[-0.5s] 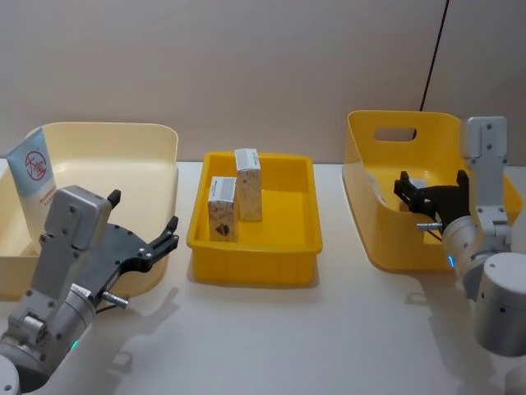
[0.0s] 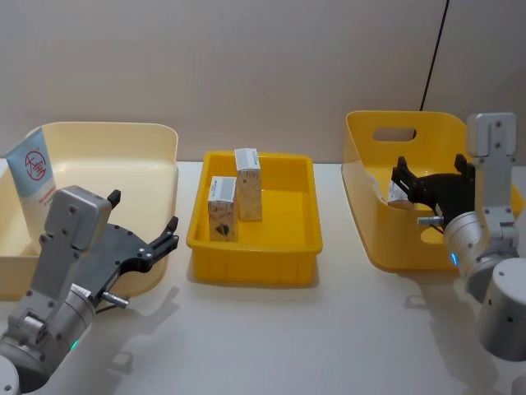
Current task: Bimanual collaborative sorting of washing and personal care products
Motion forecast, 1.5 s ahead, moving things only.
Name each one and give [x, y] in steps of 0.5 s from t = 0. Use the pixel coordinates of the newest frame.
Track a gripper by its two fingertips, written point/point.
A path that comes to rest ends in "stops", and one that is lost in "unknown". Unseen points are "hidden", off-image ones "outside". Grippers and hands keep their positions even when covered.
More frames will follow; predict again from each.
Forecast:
robot's right gripper: [401, 161]/[457, 157] [395, 135]/[453, 128] [386, 143]/[443, 135] [348, 194]/[402, 180]

